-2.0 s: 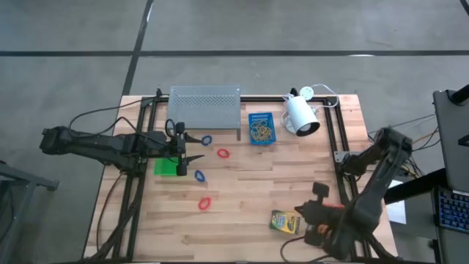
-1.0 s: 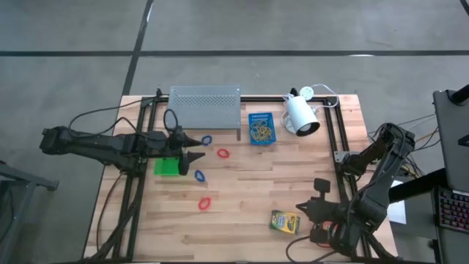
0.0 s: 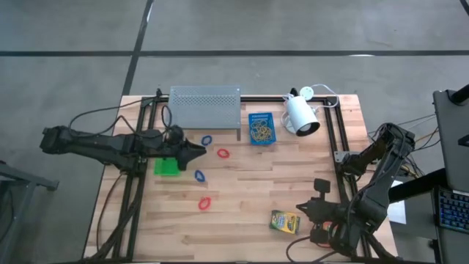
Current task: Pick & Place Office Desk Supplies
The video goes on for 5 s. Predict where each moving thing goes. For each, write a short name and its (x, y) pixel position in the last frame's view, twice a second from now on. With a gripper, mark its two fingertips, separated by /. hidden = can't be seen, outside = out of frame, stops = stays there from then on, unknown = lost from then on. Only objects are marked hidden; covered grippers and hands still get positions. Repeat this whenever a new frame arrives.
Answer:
yellow and green crayon box: (284, 221) (284, 221) (284, 221) (284, 221) (282, 222) (280, 223) (277, 224) (266, 213) (260, 207) stops
robot's left gripper: (206, 149)/(207, 152) (223, 166)/(224, 170) (244, 188)/(243, 195) (256, 206)/(253, 212) (256, 202)/(254, 208) (255, 205)/(254, 211) (258, 206)/(256, 212) (252, 206)/(251, 212) (251, 201)/(249, 207) stops
robot's right gripper: (297, 206)/(297, 206) (297, 206)/(297, 206) (298, 207)/(298, 207) (299, 208)/(299, 208) (291, 220)/(291, 220) (285, 224)/(285, 224) (275, 222)/(275, 222) (263, 210)/(263, 210) (257, 206)/(257, 206) (259, 211)/(259, 211) (268, 209)/(268, 209)

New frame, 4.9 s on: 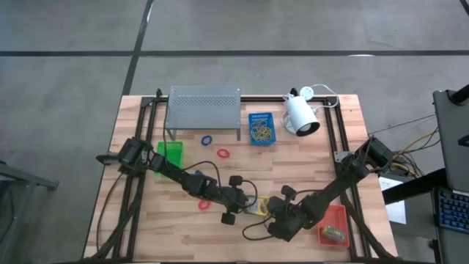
robot's right gripper: (268, 209)/(268, 209) (269, 212)/(269, 212) (277, 220)/(277, 220) (280, 224)/(280, 224) (281, 221)/(281, 221) (280, 222)/(280, 222) (280, 223)/(280, 223) (280, 228)/(279, 219) (280, 229)/(279, 218) (277, 237)/(276, 224) (269, 241)/(270, 227)

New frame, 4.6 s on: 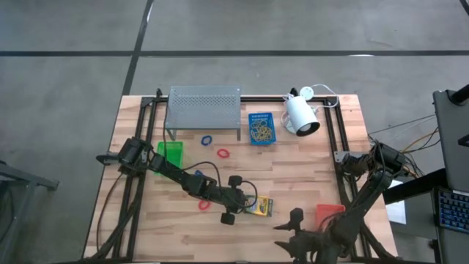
robot's right gripper: (274, 242)/(274, 228) (268, 240)/(270, 226) (273, 220)/(279, 214) (277, 213)/(283, 211) (273, 209)/(280, 208) (272, 208)/(278, 207) (270, 206)/(276, 205) (269, 204)/(275, 203) (264, 201)/(270, 200) (266, 202)/(268, 202) (267, 203)/(267, 203)

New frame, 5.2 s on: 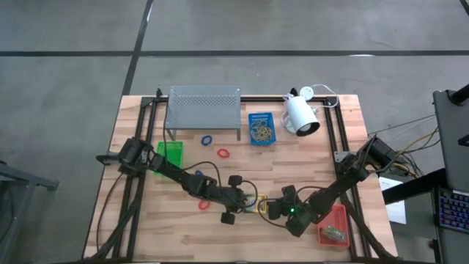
robot's left gripper: (247, 201)/(246, 206) (247, 201)/(246, 206) (247, 201)/(246, 206) (247, 201)/(246, 206) (247, 201)/(246, 206) (247, 201)/(246, 206) (248, 193)/(248, 199) stops

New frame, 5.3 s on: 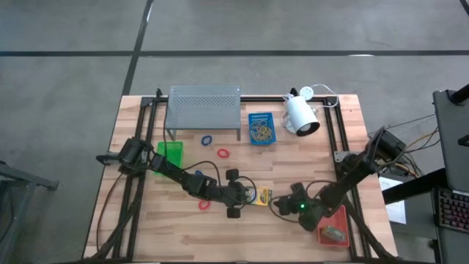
yellow and green crayon box: (258, 197) (258, 197) (258, 197) (258, 197) (257, 197) (257, 197) (256, 197) (253, 199) (251, 200) stops
robot's left gripper: (249, 190)/(249, 196) (248, 190)/(249, 196) (248, 190)/(248, 196) (248, 190)/(248, 196) (246, 190)/(246, 196) (246, 191)/(246, 197) (246, 192)/(246, 198) (243, 196)/(242, 201) (241, 195)/(241, 201) stops

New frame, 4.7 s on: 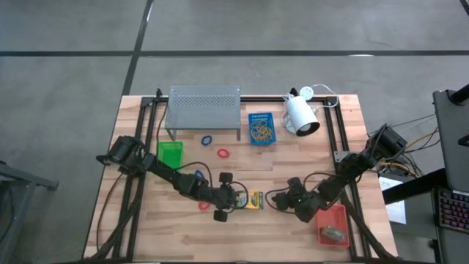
robot's right gripper: (272, 199)/(274, 198) (263, 202)/(265, 202) (262, 203)/(264, 203) (261, 203)/(264, 203) (258, 202)/(260, 202) (257, 206)/(260, 206) (263, 205)/(265, 204) (261, 202)/(263, 200) (257, 202)/(259, 200) (255, 201)/(257, 199) (255, 201)/(255, 201)

